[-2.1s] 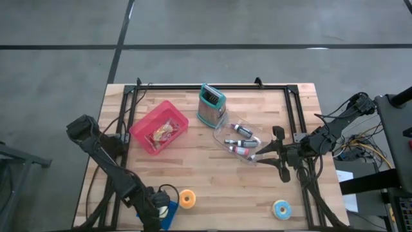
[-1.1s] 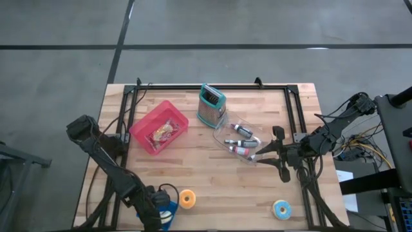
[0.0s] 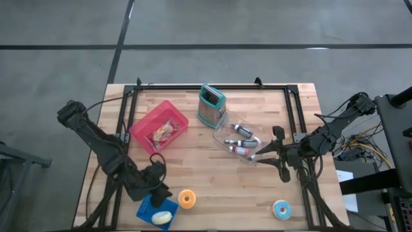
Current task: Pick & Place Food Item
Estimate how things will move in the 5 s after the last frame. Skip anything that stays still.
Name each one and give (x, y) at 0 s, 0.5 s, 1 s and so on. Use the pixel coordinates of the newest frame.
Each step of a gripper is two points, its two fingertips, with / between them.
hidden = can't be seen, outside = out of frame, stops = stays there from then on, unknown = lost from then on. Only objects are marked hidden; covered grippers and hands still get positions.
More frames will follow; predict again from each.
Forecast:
robot's left gripper: (169, 188)/(172, 195) (176, 178)/(180, 183) (176, 180)/(181, 184) (177, 184)/(183, 187) (177, 184)/(183, 187) (179, 191)/(185, 194) (177, 197)/(184, 200) (179, 197)/(185, 200) (181, 197)/(184, 198) stops

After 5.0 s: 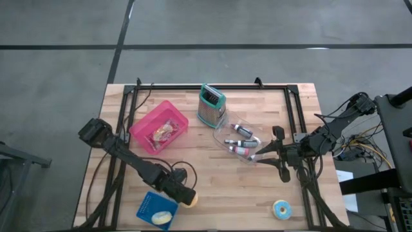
orange donut: (189, 198) (187, 195) (175, 206) (165, 207) (160, 206) stops
robot's left gripper: (182, 196)/(184, 197) (181, 192)/(182, 193) (170, 203)/(171, 205) (156, 207)/(158, 208) (153, 204)/(154, 205) (151, 204)/(153, 205) (151, 202)/(153, 203) (152, 203)/(153, 204) stops

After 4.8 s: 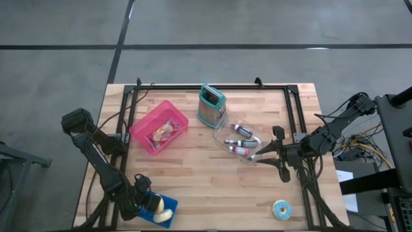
robot's left gripper: (150, 203)/(155, 205) (150, 206)/(156, 208) (151, 211)/(157, 213) (166, 188)/(171, 192) (180, 183)/(182, 190) (197, 192)/(195, 201) (208, 176)/(203, 184) (212, 158)/(209, 166) stops
robot's right gripper: (257, 161)/(256, 154) (257, 161)/(256, 155) (257, 161)/(256, 154) (257, 161)/(256, 154) (257, 161)/(256, 154) (257, 161)/(256, 154) (257, 161)/(256, 154) (257, 164)/(256, 159) (254, 177)/(254, 174) (257, 182)/(259, 180) (280, 198)/(284, 196)

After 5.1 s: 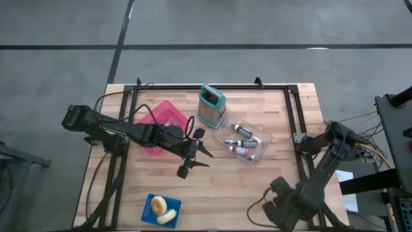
blue donut: hidden hidden hidden hidden hidden hidden hidden hidden (247, 201) (228, 203) (223, 201)
robot's right gripper: (280, 202)/(284, 200) (283, 214)/(287, 213) (278, 217)/(281, 215) (277, 214)/(280, 212) (275, 216)/(279, 214) (275, 217)/(277, 216) (276, 217)/(277, 217) (274, 216)/(274, 216) (250, 205)/(250, 204) (229, 208)/(229, 207) (226, 204)/(226, 204)

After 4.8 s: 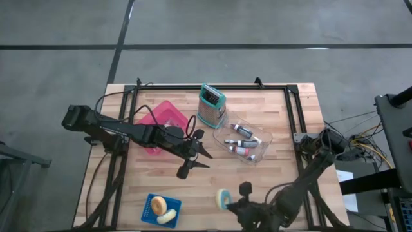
blue donut: (223, 199) (221, 204) (219, 208) (217, 208) (215, 204) (212, 199) (209, 199) (209, 206) (209, 208) (210, 208) (209, 204)
robot's left gripper: (212, 158)/(209, 167) (211, 166)/(206, 174) (210, 181)/(203, 187) (214, 183)/(208, 189) (211, 185)/(204, 191) (208, 192)/(201, 198) (209, 192)/(201, 198) (209, 192)/(202, 197) (208, 192)/(201, 198) stops
robot's right gripper: (226, 206)/(226, 206) (226, 205)/(226, 205) (224, 213)/(224, 213) (221, 214)/(221, 213) (220, 211)/(219, 211) (216, 205)/(216, 205) (211, 205)/(211, 205) (212, 210)/(212, 210) (213, 213)/(213, 213) (215, 214)/(215, 214) (213, 208)/(213, 208)

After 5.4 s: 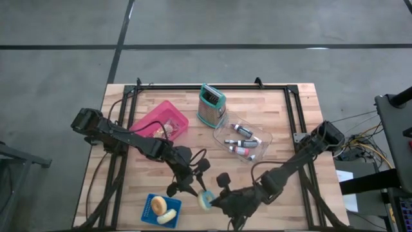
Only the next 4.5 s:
robot's right gripper: (210, 203)/(210, 203) (209, 197)/(209, 197) (209, 197)/(209, 197) (209, 197)/(209, 197) (208, 197)/(208, 197) (208, 198)/(208, 198) (209, 202)/(209, 202) (209, 204)/(208, 200) (210, 207)/(207, 195) (212, 206)/(209, 194)

